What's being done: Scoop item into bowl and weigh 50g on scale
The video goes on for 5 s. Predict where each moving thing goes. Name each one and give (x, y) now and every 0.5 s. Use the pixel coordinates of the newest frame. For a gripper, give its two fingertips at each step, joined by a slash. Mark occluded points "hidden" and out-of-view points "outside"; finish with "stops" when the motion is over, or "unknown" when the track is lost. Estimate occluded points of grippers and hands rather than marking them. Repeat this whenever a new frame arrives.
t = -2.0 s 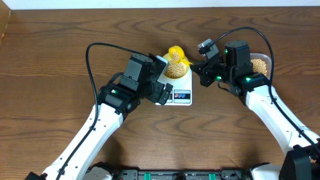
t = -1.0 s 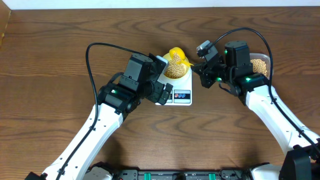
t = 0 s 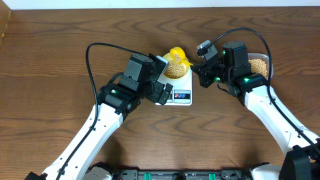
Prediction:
yellow measuring scoop: (182, 57) (182, 54) (189, 51) (202, 46) (225, 52) (248, 53) (262, 62) (261, 64) (259, 66) (239, 60) (212, 51)
robot's right gripper: (192, 67)/(192, 67) (192, 64)/(192, 64) (199, 60)/(199, 60) (209, 56)/(209, 56) (233, 60)/(233, 60) (255, 63)/(255, 63) (266, 71)/(266, 71) (263, 73)/(263, 73) (262, 75)/(262, 75) (257, 73)/(257, 73) (233, 48)/(233, 48)

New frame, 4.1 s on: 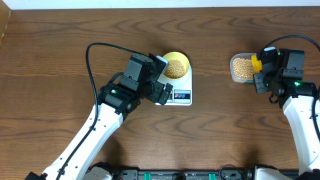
yellow measuring scoop: (258, 66) (232, 58) (205, 49) (183, 48) (177, 56) (179, 57) (181, 61) (181, 62) stops
robot's right gripper: (261, 75)/(261, 75) (249, 66)/(249, 66) (222, 46)/(222, 46) (192, 58)/(192, 58) (186, 65)/(186, 65) (188, 66)/(188, 66) (189, 69)/(189, 69) (188, 73)/(188, 73) stops

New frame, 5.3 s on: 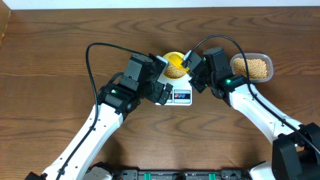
yellow measuring scoop: (181, 64) (179, 66) (178, 67) (177, 64) (179, 59) (182, 56) (185, 53) (206, 50) (236, 48) (262, 53) (269, 66)
robot's right gripper: (189, 73)/(189, 73) (187, 74)/(187, 74) (184, 76)/(184, 76) (185, 70)/(185, 70) (187, 69)/(187, 69) (193, 64)/(193, 64) (193, 62)/(193, 62) (214, 51)/(214, 51) (244, 49)/(244, 49) (265, 63)/(265, 63) (271, 74)/(271, 74)

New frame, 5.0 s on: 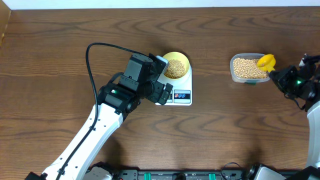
yellow measuring scoop: (269, 66) (262, 70) (262, 73) (260, 74) stops
robot's right gripper: (271, 74)/(271, 74) (264, 76)/(264, 76) (261, 74)/(268, 79) (258, 76)/(277, 91) (264, 73)/(285, 87) (266, 73)/(288, 86) (265, 75)/(288, 86) (264, 77)/(290, 85) (265, 76)/(292, 83) (253, 79)/(284, 75) (242, 93)/(271, 88)

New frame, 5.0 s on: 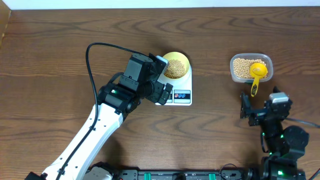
robot's right gripper: (242, 93)/(271, 88) (238, 99)/(268, 93) (236, 100)/(265, 94) (243, 100)/(273, 100) (247, 99)/(276, 101) (246, 99)/(276, 101) (246, 99)/(275, 101) (243, 99)/(272, 100) stops

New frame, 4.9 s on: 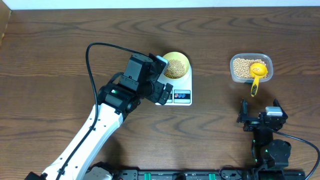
robot's left gripper: (150, 75)/(171, 88) (150, 75)/(171, 88) (150, 75)/(171, 88) (150, 75)/(171, 88) (142, 66)/(166, 78) (106, 54)/(136, 61) (92, 71)/(121, 75) (85, 82)/(116, 84) (86, 86)/(116, 88) (82, 91)/(112, 91) (82, 94)/(112, 94)

